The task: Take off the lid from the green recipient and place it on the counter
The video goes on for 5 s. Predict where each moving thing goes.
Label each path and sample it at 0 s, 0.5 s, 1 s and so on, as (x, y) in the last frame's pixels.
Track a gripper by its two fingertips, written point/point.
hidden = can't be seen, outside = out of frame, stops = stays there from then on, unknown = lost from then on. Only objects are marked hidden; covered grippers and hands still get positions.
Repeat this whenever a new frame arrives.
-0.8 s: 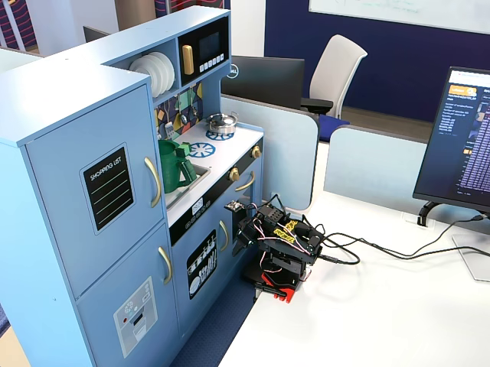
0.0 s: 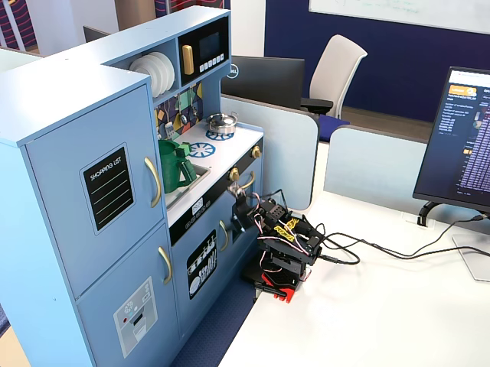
green lid: (166, 148) (166, 148) (166, 148) (166, 148) (166, 148) (166, 148) (166, 148) (166, 142) (189, 126) (204, 132) (206, 145)
black gripper: (227, 231)/(228, 228) (202, 180)/(207, 174) (185, 165)/(200, 153) (180, 161)/(196, 144) (175, 158)/(191, 144) (168, 158)/(183, 143) (174, 151)/(182, 143) (173, 146)/(181, 139) (196, 129)/(204, 122) (210, 134)/(218, 128) (212, 145)/(221, 141)

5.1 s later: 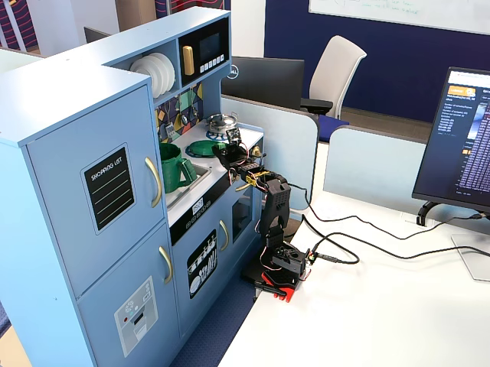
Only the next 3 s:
black gripper: (212, 148)/(221, 144) (207, 150)/(224, 144) (203, 154)/(226, 146) (209, 188)/(225, 182) (216, 222)/(225, 218) (223, 250)/(226, 247) (231, 254)/(234, 252)

